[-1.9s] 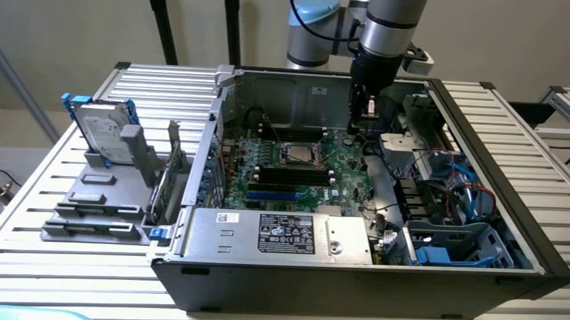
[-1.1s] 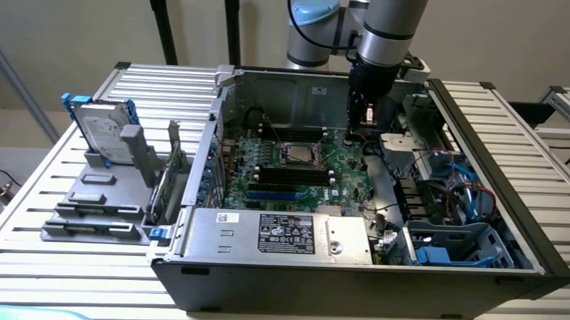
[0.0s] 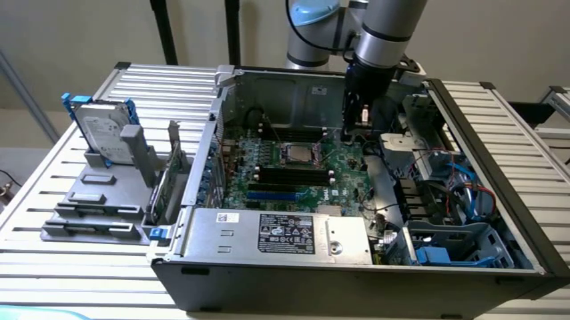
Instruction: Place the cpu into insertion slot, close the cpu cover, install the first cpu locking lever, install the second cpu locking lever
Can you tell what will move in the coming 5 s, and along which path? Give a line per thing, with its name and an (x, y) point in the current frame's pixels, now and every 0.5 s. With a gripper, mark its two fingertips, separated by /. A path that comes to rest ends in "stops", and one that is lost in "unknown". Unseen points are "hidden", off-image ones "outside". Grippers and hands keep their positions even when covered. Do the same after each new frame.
metal cpu locking lever: (330, 153) (323, 149) (318, 147) (316, 146) (308, 152) (303, 158) stops
gripper: (344, 143)/(344, 143) (341, 142)/(341, 142) (336, 143)/(336, 143) (328, 144)/(328, 143) (321, 143)/(321, 143) (315, 143)/(315, 143) (309, 143)/(309, 143) (300, 143)/(300, 143) (291, 144)/(291, 144) (287, 143)/(287, 143) (286, 142)/(286, 142)

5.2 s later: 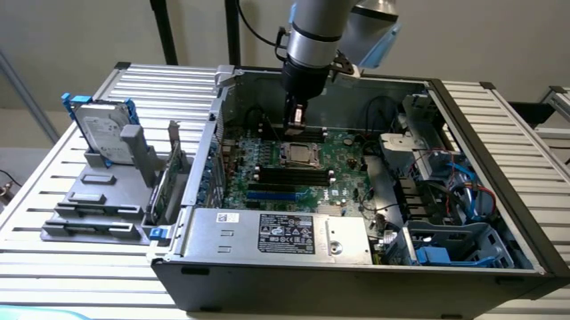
gripper: (285, 143)/(285, 142) (286, 145)/(286, 144) (285, 147)/(285, 146) (285, 149)/(285, 148) (284, 151)/(284, 150) stops

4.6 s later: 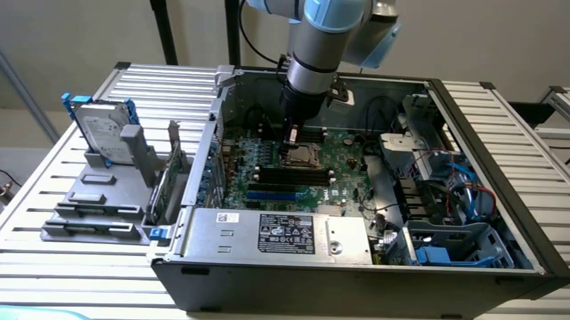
gripper: (282, 156)/(282, 156) (282, 153)/(282, 153) (280, 153)/(280, 153) (273, 152)/(273, 152) (270, 150)/(270, 150) (270, 150)/(270, 150) (270, 150)/(270, 150) (270, 150)/(270, 150) (265, 148)/(265, 148) (264, 145)/(264, 144) (264, 142)/(264, 142)

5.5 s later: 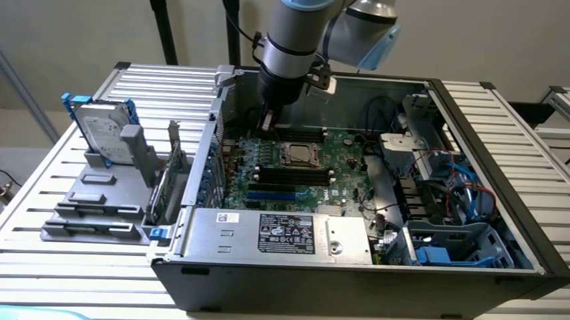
gripper: (265, 141)/(265, 141) (263, 140)/(263, 140) (261, 138)/(261, 138) (259, 136)/(259, 136) (258, 134)/(259, 134) (259, 132)/(259, 132) (260, 130)/(260, 130) (261, 128)/(261, 128) (262, 127)/(263, 127) stops

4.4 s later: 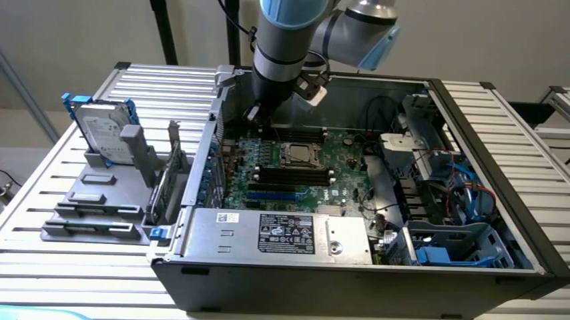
metal cpu locking lever: (275, 131) (276, 130) (278, 129) (284, 130) (294, 133) stops
gripper: (264, 126)/(264, 126) (265, 125)/(265, 125) (268, 125)/(268, 125) (273, 125)/(273, 125) (280, 126)/(280, 126) (286, 126)/(287, 126) (289, 128)/(289, 128) (288, 131)/(288, 131) (287, 134)/(287, 134) (285, 136)/(285, 136) (283, 138)/(283, 138)

